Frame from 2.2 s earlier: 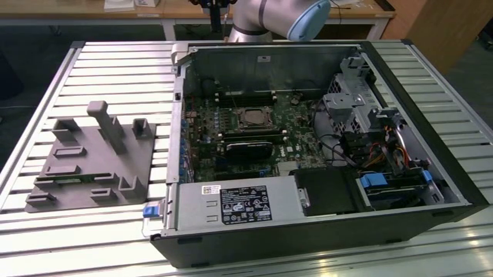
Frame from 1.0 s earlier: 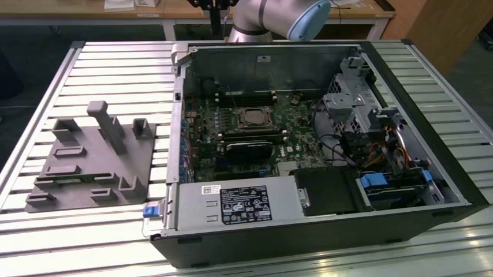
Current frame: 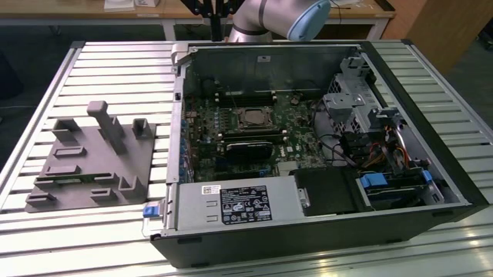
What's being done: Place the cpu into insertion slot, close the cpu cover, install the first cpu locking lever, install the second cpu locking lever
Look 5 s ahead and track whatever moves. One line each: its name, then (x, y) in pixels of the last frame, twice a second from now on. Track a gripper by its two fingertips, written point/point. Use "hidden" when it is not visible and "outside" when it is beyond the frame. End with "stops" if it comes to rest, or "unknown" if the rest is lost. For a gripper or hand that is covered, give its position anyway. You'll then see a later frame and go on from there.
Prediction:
gripper: (219, 47)/(218, 47) (219, 51)/(218, 51) (219, 54)/(219, 54) (219, 57)/(219, 57) (220, 60)/(219, 60) (220, 63)/(220, 63) (220, 66)/(220, 66) (220, 69)/(220, 69) (221, 73)/(220, 73) (221, 76)/(221, 76) (222, 77)/(221, 77)

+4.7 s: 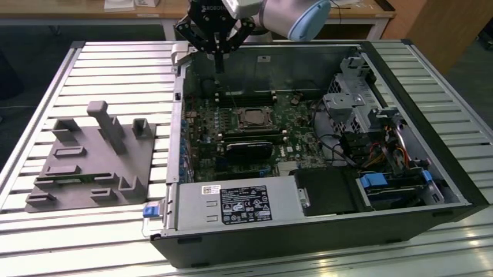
gripper: (221, 77)/(221, 77) (222, 77)/(221, 77) (221, 74)/(221, 74) (222, 74)/(222, 74) (222, 76)/(222, 76) (222, 79)/(222, 79) (222, 83)/(222, 83) (223, 86)/(222, 86) (223, 89)/(222, 89) stops

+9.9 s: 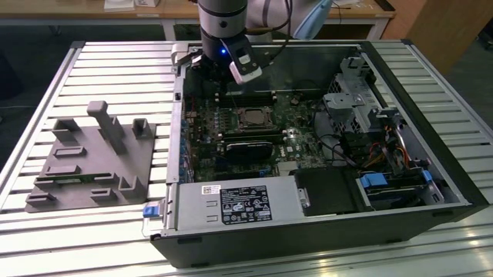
metal cpu locking lever: (233, 99) (234, 99) (235, 99) (236, 99) (243, 100) (247, 101) stops
gripper: (225, 94)/(224, 94) (225, 94)/(224, 94) (226, 93)/(226, 93) (231, 93)/(231, 93) (239, 93)/(238, 93) (244, 92)/(244, 92) (246, 92)/(245, 92) (249, 94)/(248, 94) (252, 95)/(252, 95) stops

